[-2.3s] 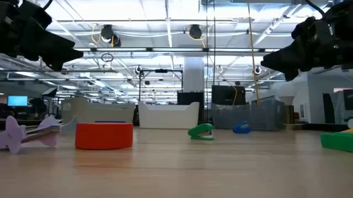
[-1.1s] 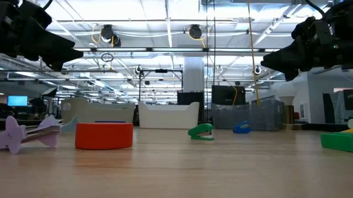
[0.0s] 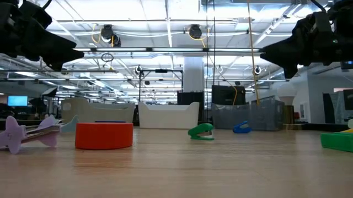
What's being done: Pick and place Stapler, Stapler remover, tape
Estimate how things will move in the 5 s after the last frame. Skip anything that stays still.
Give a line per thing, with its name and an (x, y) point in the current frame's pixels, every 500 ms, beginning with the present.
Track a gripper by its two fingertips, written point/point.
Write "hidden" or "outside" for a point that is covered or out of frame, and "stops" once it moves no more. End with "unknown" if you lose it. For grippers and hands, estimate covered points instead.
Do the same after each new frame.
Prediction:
robot's right gripper: (262, 53)/(260, 59) (266, 25)/(263, 32) outside/(273, 6) (253, 16)/(252, 24) (285, 37)/(289, 47) (352, 28)/outside outside outside outside outside outside

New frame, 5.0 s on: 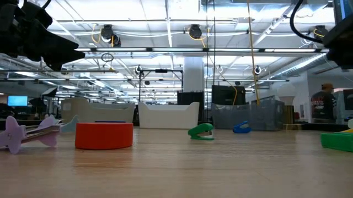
pale green stapler: (351, 124) (351, 124) (351, 124) (351, 124) (351, 122) (351, 120) (338, 85) (267, 65) (199, 49) (178, 46) (180, 48)
robot's left gripper: (85, 55)/(77, 47) (85, 55)/(77, 47) (85, 55)/(77, 47) (85, 55)/(77, 47) (85, 55)/(77, 47) (85, 52)/(78, 41) (86, 30)/(79, 12) (88, 25)/(82, 7) (103, 14)/outside (126, 0)/outside (154, 16)/(154, 7)
robot's right gripper: outside outside outside outside outside outside outside (271, 62)/(280, 70) (197, 49)/(203, 57) (191, 56)/(194, 61) (201, 57)/(202, 62)

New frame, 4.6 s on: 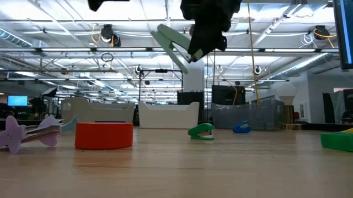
pale green stapler: (176, 46) (181, 48) (181, 47) (178, 43) (178, 43) (177, 43) (147, 62) (128, 61) (115, 58) (110, 75) (106, 92)
robot's left gripper: (132, 1)/outside (159, 19)/(159, 10) (170, 30)/(169, 21) (174, 41)/(172, 32) (175, 37)/(174, 28) (174, 35)/(173, 28) (143, 57)/(142, 56) (122, 52)/(124, 51) (112, 50)/(116, 49) (105, 78)/(109, 78) (99, 95)/(103, 96)
robot's right gripper: (191, 54)/(194, 60) (202, 57)/(203, 62) (204, 57)/(204, 62) (199, 53)/(199, 58) (199, 52)/(199, 58) (199, 51)/(200, 58) (226, 54)/(224, 64) (242, 50)/(241, 53) (262, 41)/(261, 47) (266, 36)/(266, 46) (267, 36)/(266, 46)

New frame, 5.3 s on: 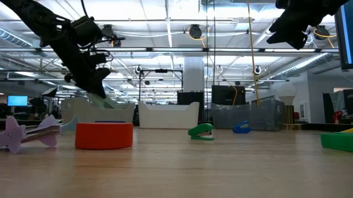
robot's left gripper: (101, 96)/(105, 96) (103, 94)/(108, 95) (98, 97)/(102, 98) (97, 101)/(101, 102) (95, 105)/(99, 106) (90, 113)/(94, 114) (89, 112)/(96, 114) (101, 84)/(108, 84) (116, 54)/(121, 44) (117, 49)/(120, 37) (117, 42)/(116, 30)
robot's right gripper: (271, 32)/(269, 42) (279, 31)/(276, 41) (279, 37)/(274, 50) (280, 31)/(274, 45) (279, 31)/(274, 45) (279, 31)/(274, 45) (279, 31)/(274, 45) (280, 31)/(274, 45) (282, 30)/(275, 44) stops

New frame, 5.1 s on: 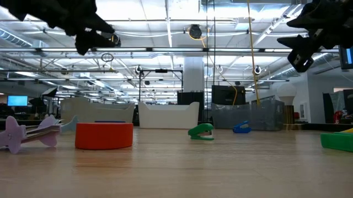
robot's left gripper: (114, 46)/(113, 33) (107, 56)/(102, 40) (107, 57)/(102, 42) (107, 57)/(102, 42) (106, 56)/(101, 42) stops
robot's right gripper: (287, 27)/(279, 41) (293, 16)/(282, 32) outside outside outside outside outside outside outside outside outside

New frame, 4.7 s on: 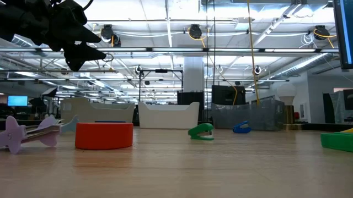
black stapler: hidden hidden hidden hidden (338, 20) (287, 26) (228, 33) (188, 36) (155, 42) (157, 49) (161, 53)
robot's left gripper: (106, 56)/(100, 41) (106, 56)/(100, 41) (106, 55)/(100, 41) (107, 53)/(101, 38) (113, 35)/(106, 17) (115, 17)/outside (116, 16)/outside (118, 25)/(116, 5) (125, 29)/(125, 11) (137, 43)/(142, 29) (136, 41)/(141, 29)
robot's right gripper: outside outside outside outside outside (307, 27)/(302, 44) (217, 42)/(217, 49) (172, 52)/(177, 55) (154, 52)/(161, 56) (155, 58)/(162, 61) (164, 66)/(170, 68)

